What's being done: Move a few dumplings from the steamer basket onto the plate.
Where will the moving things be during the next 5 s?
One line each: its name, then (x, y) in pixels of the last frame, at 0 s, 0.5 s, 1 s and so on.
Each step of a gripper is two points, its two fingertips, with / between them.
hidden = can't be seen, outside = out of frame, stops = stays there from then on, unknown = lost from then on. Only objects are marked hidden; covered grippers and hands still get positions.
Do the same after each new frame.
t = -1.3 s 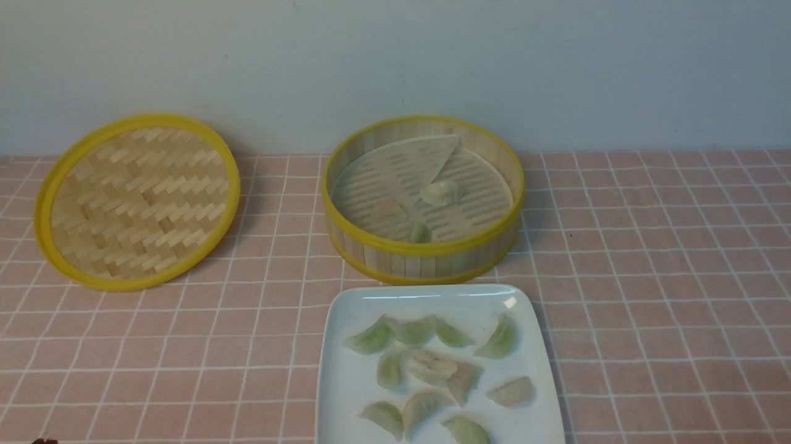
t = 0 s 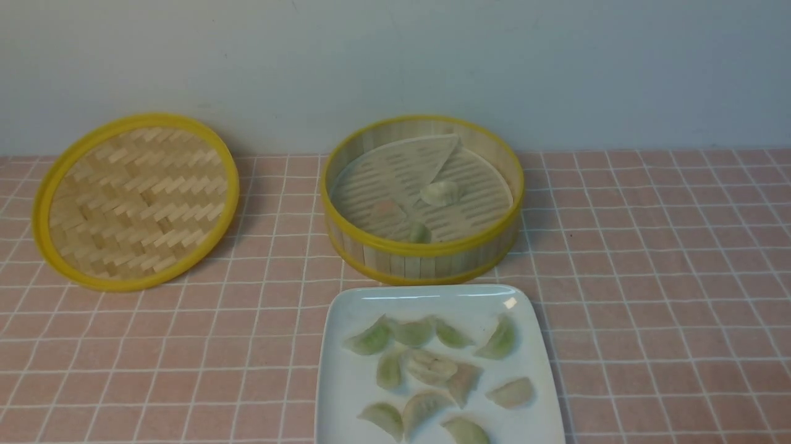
pinkish dumpling: (388, 212) (388, 212) (388, 212) (388, 212) (388, 212) (384, 192) (364, 142) (356, 316) (371, 435) hidden (372, 443)
robot's left gripper: outside outside (256, 247)/(256, 247) (369, 187)/(374, 190) (375, 188)/(396, 200) (379, 195)/(389, 201) (358, 85)/(372, 91) (339, 357)/(351, 364) (385, 419)/(398, 431) (342, 402)/(371, 429) (269, 291)/(269, 291)
robot's right gripper: outside outside outside (783, 327)/(783, 327) (772, 318)/(772, 318) (769, 310)/(769, 310) (759, 309)/(759, 309) (750, 307)/(750, 307) (742, 280)/(742, 280) (583, 143)/(583, 142) (470, 143)/(485, 135)

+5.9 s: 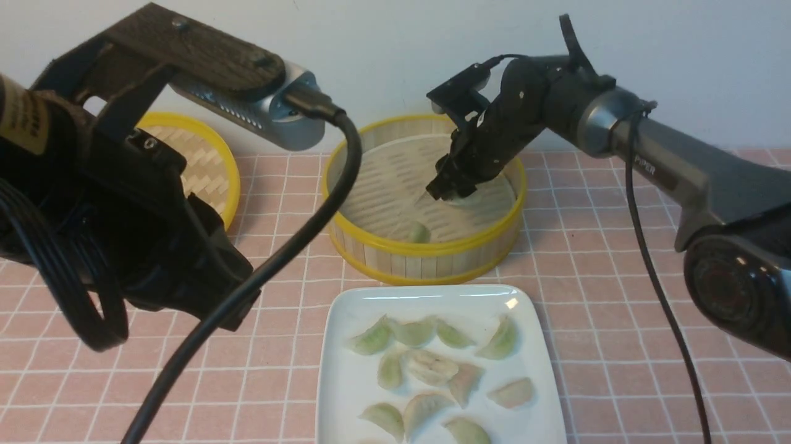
pale whitish-green dumpling: (445, 192) (486, 80) (497, 228) (504, 421) stops
robot's left gripper: (233, 276)/(233, 276) (228, 273)/(228, 273) (227, 273)/(227, 273) (226, 272)/(226, 272) (227, 272)/(227, 272) (272, 223)/(272, 223) (248, 257)/(248, 257) (144, 246)/(144, 246) (119, 244)/(119, 244) (27, 413)/(27, 413) outside
robot's right gripper: (443, 191)/(457, 180) (458, 68)/(479, 60) (494, 370)/(515, 357) (483, 421)/(519, 403) (574, 287)/(576, 286) outside outside stops

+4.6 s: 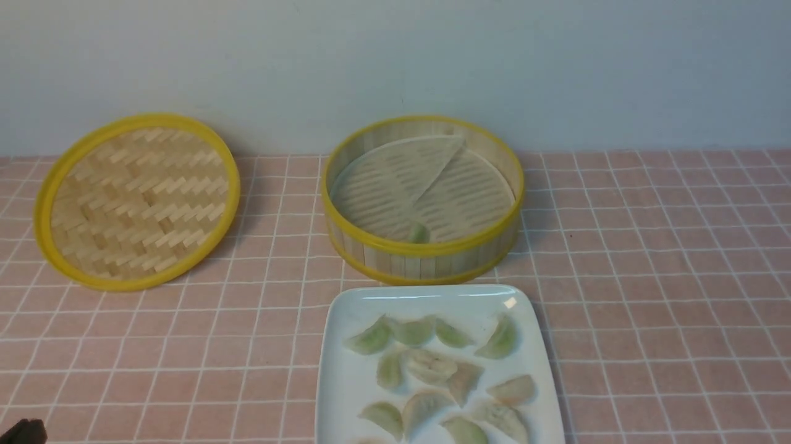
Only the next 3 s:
robot's left gripper: (41, 433)/(41, 433) outside stops

